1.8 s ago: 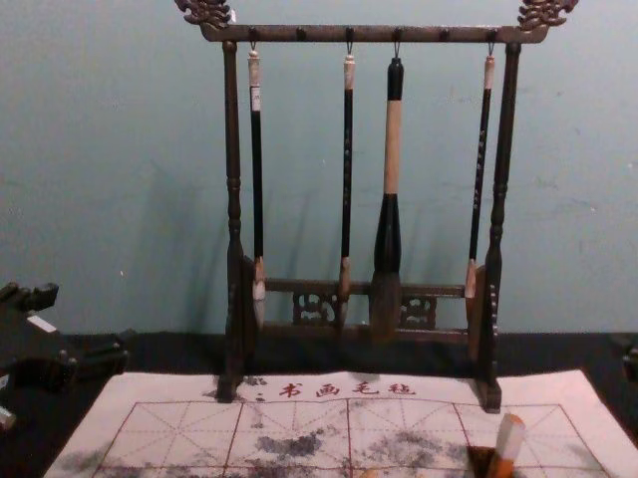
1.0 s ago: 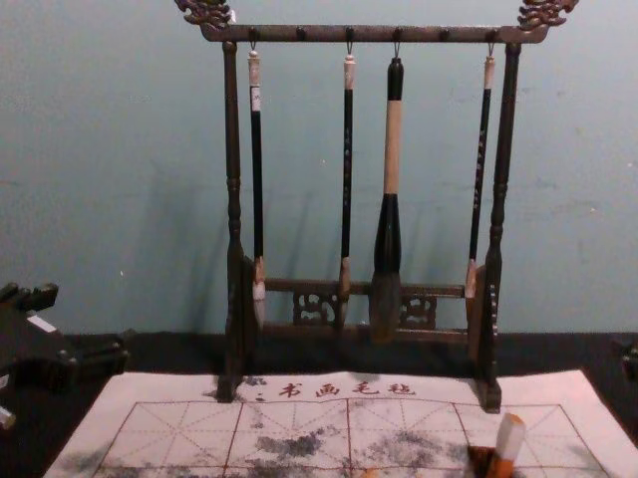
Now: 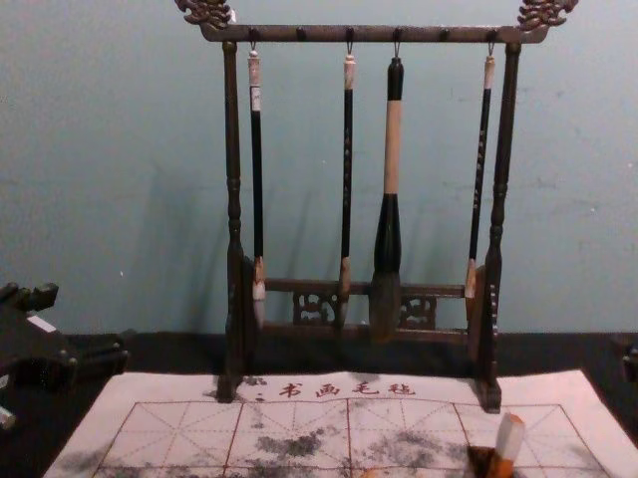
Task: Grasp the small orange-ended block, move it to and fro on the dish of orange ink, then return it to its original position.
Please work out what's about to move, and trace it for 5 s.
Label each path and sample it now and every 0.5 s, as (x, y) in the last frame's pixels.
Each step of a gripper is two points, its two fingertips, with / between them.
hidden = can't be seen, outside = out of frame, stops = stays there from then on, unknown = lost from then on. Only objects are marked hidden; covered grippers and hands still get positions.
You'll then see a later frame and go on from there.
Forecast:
small orange-ended block: (503, 457) (503, 457) (503, 457) (503, 457) (503, 457) (503, 457) (503, 457) (503, 457) (507, 457) (504, 448) (500, 417)
robot's right gripper: (620, 343)/outside (607, 385)/outside (540, 425)/(606, 394) (482, 416)/(553, 393) (464, 420)/(538, 402) (462, 428)/(537, 410) (463, 426)/(533, 410) (479, 422)/(517, 413) (495, 419)/(507, 416) (491, 413)/(503, 411) (489, 373)/(500, 370)

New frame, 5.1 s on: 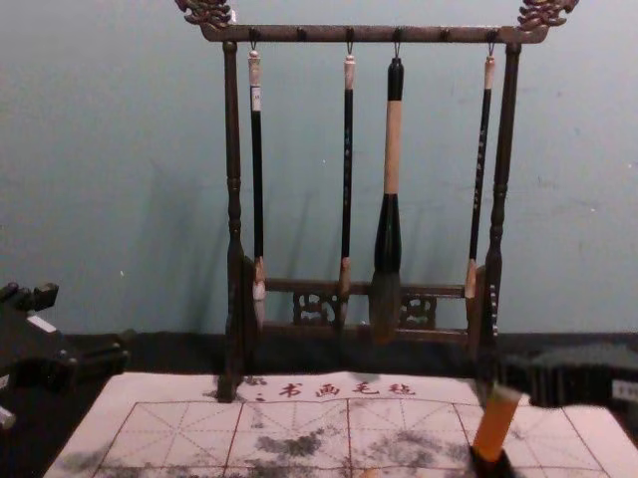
small orange-ended block: (499, 410) (464, 342) (426, 378) (388, 414) (359, 441) (351, 452) (354, 466) (357, 469) (360, 472) (358, 474) (340, 476)
robot's right gripper: (489, 356)/(501, 353) (448, 295)/(457, 288) (389, 335)/(396, 325) (359, 383)/(365, 373) (332, 400)/(338, 390) (323, 415)/(329, 405) (325, 433)/(330, 422) (334, 430)/(340, 419) (344, 438)/(349, 426) (331, 448)/(336, 435) (307, 454)/(312, 441)

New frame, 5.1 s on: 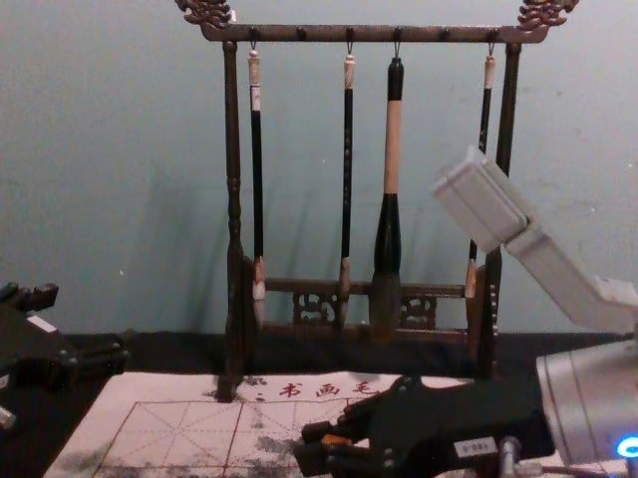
small orange-ended block: (336, 476) (346, 468) (356, 460) (353, 463) (346, 470) (340, 476) (348, 472) (356, 468) (361, 467) (360, 471) (360, 476)
robot's right gripper: (303, 453)/(309, 440) (302, 435)/(308, 423) (324, 424)/(330, 413) (341, 431)/(347, 419) (332, 451)/(337, 438) (307, 462)/(313, 449) (298, 445)/(305, 433) (316, 435)/(322, 423) (338, 430)/(344, 419) (347, 440)/(353, 428) (333, 456)/(339, 443)

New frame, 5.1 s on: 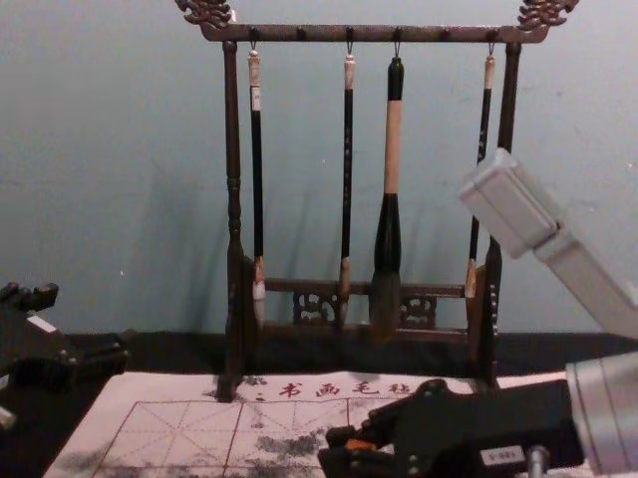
small orange-ended block: (360, 476) (337, 476) (334, 473) (343, 466) (350, 457) (386, 422) (443, 370) (497, 379) (509, 407) (505, 421) (502, 429)
robot's right gripper: (327, 457)/(333, 444) (303, 459)/(309, 446) (300, 444)/(306, 432) (312, 434)/(318, 423) (319, 428)/(326, 417) (337, 380)/(344, 371) (410, 309)/(419, 303) (478, 329)/(489, 324) (490, 356)/(501, 351) (486, 370)/(497, 365) (485, 378)/(495, 373)

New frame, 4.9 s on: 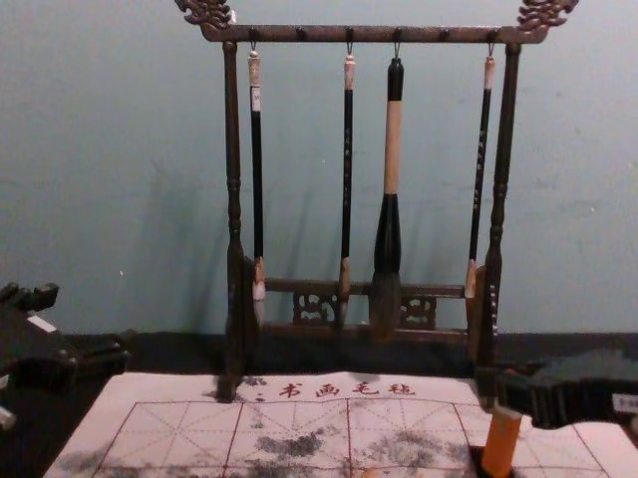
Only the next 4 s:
small orange-ended block: (503, 426) (500, 437) (492, 451) (492, 454) (497, 454) stops
robot's right gripper: (486, 375)/(497, 370) (481, 392)/(492, 387) (471, 411)/(482, 407) (470, 416)/(482, 411) (453, 420)/(492, 402) (441, 412)/(508, 384) (524, 313)/(604, 285) (542, 397)/(619, 367) (542, 390)/(620, 361)

